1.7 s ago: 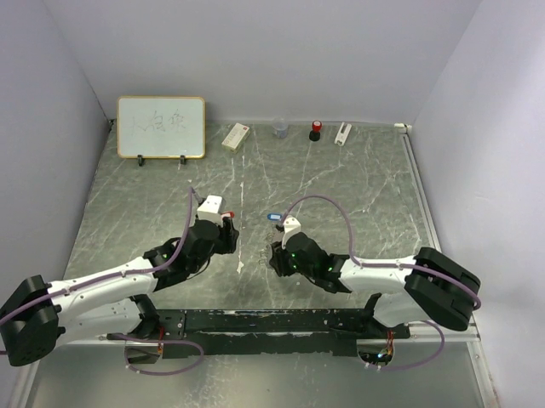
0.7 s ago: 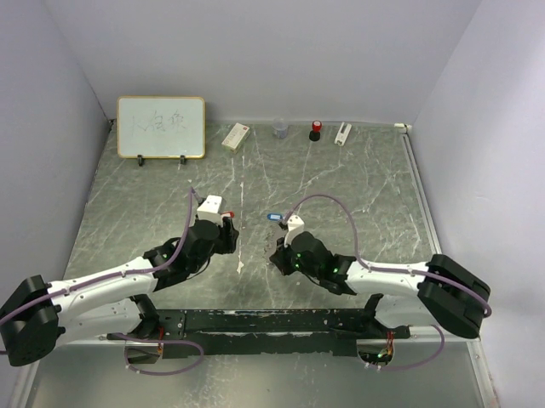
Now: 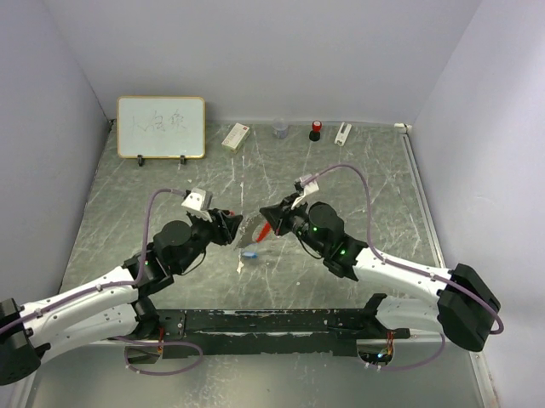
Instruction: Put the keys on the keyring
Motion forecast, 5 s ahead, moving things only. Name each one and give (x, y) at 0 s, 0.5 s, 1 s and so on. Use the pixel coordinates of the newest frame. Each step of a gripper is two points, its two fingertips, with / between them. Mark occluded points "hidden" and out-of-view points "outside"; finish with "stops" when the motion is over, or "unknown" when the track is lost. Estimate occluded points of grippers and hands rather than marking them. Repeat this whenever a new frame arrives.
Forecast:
metal keyring holder with red handle: (255, 229) (261, 223) (266, 216) (266, 213) (264, 217) (261, 222) (261, 226) (266, 227) (262, 221) (260, 216) (262, 216)
key with blue tag: (249, 254) (255, 251) (262, 248) (263, 247) (265, 247) (259, 251) (261, 256) (261, 259) (262, 247) (267, 235) (271, 234)
robot's left gripper: (229, 210)/(241, 215) (235, 204)/(246, 209) (234, 203)/(245, 207) (239, 200)/(250, 206) (252, 200)/(262, 210) (256, 202)/(266, 213) (262, 204)/(267, 211) (264, 205)/(264, 205) (259, 199)/(259, 199) stops
robot's right gripper: (261, 208)/(262, 208) (266, 193)/(267, 193) (274, 196)/(275, 196) (272, 196)/(273, 195) (266, 201)/(267, 200) (264, 203)/(265, 202) (262, 205)/(263, 204) (263, 203)/(264, 202) (268, 202)/(280, 189) (269, 208)/(281, 195) (263, 218)/(272, 206)

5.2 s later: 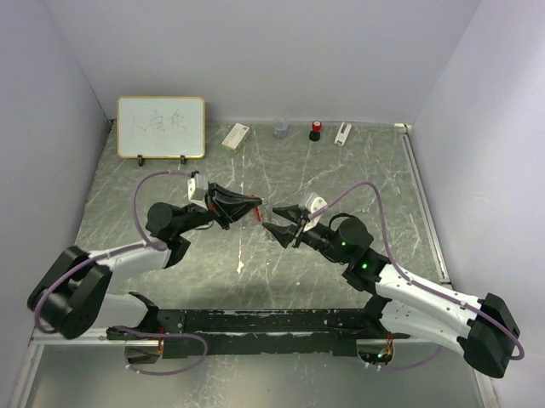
metal keyring holder with red handle: (263, 217) (265, 224) (262, 227) (264, 221) (269, 218) (272, 218) (272, 218) (270, 224) (271, 230) stops
key with blue tag: (272, 235) (268, 244) (262, 249) (257, 248) (262, 240) (264, 245) (261, 244) (261, 247) stops
robot's left gripper: (260, 201)/(260, 201) (266, 207)/(266, 207) (266, 210)/(266, 210) (267, 210)/(267, 210) (266, 210)/(266, 210) (262, 198)/(260, 209) (255, 187)/(257, 197) (227, 192)/(235, 192) (212, 209)/(220, 207) (212, 219)/(219, 217) (218, 217)/(218, 217)
robot's right gripper: (263, 222)/(272, 209) (268, 221)/(277, 208) (270, 214)/(275, 208) (267, 212)/(269, 208) (267, 211)/(268, 209) (276, 204)/(277, 203) (274, 205)/(275, 204) (268, 210)/(269, 209) (271, 217)/(272, 216) stops

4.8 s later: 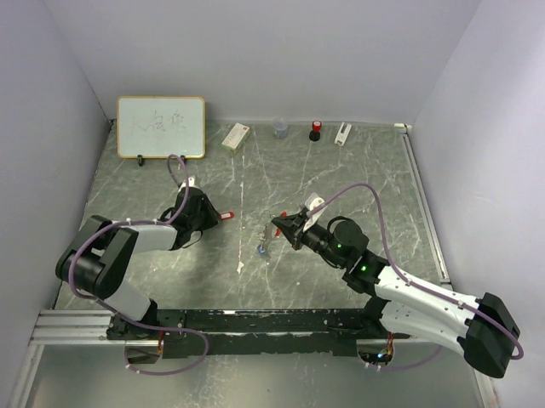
metal keyring holder with red handle: (272, 229) (272, 229) (268, 228) (273, 222) (273, 218) (267, 218) (263, 217) stops
key with blue tag: (261, 249) (262, 250) (263, 248) (263, 242) (262, 239) (259, 239) (256, 239) (255, 237) stops
key with red tag: (224, 216) (225, 216) (237, 196) (248, 200) (256, 204) stops
robot's left gripper: (216, 217)/(220, 216) (219, 216)/(219, 216) (232, 191)/(232, 191) (250, 186)/(250, 186) (254, 197)/(254, 197) stops
robot's right gripper: (273, 219)/(274, 218) (273, 219)/(274, 218) (268, 216)/(269, 215) (271, 212)/(272, 211) (275, 204)/(276, 203) (266, 205)/(267, 203) (264, 202)/(265, 201) stops

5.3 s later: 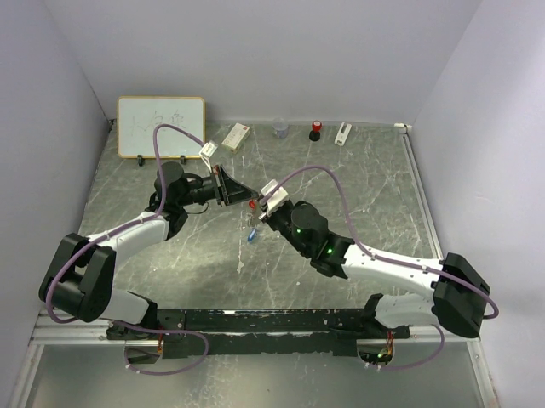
metal keyring holder with red handle: (260, 214) (260, 214) (261, 213) (264, 210) (262, 214) (257, 227) (261, 226) (266, 223) (266, 220) (266, 214) (266, 209)
key with blue tag: (251, 235) (253, 235) (266, 229) (261, 229) (248, 228) (263, 239) (262, 241) (257, 241) (257, 244) (260, 234) (258, 225)
robot's right gripper: (260, 198)/(261, 197) (259, 197)/(260, 196) (259, 198)/(272, 188) (283, 200)/(297, 190) (274, 209)/(283, 197) (261, 206)/(265, 198) (257, 206)/(258, 204) (265, 198)/(266, 196) (265, 191)/(266, 190) (263, 184)/(264, 184) (263, 182)/(265, 181)

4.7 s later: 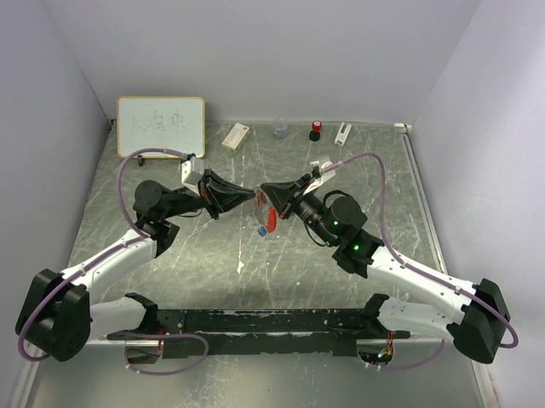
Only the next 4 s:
metal keyring holder with red handle: (266, 212) (266, 208) (266, 207) (259, 209) (260, 201) (263, 190) (257, 182) (260, 193) (267, 207)
key with blue tag: (261, 230) (256, 223) (256, 217) (262, 226) (250, 222) (258, 220) (249, 210) hidden hidden
key with red tag: (261, 198) (258, 195) (261, 194) (260, 191) (258, 187) (261, 177) (251, 172) (268, 192) (290, 213)
robot's left gripper: (254, 195)/(254, 195) (257, 193)/(257, 193) (257, 189)/(257, 189) (257, 185)/(257, 185) (257, 180)/(257, 180) (258, 167)/(258, 167) (250, 160)/(250, 160) (268, 188)/(268, 188) (274, 199)/(278, 202)
robot's right gripper: (263, 183)/(264, 183) (262, 181)/(263, 181) (263, 183)/(264, 183) (265, 185)/(266, 185) (268, 187)/(283, 179) (285, 185)/(304, 178) (299, 192)/(318, 185) (305, 196)/(324, 190) (306, 204)/(325, 199)

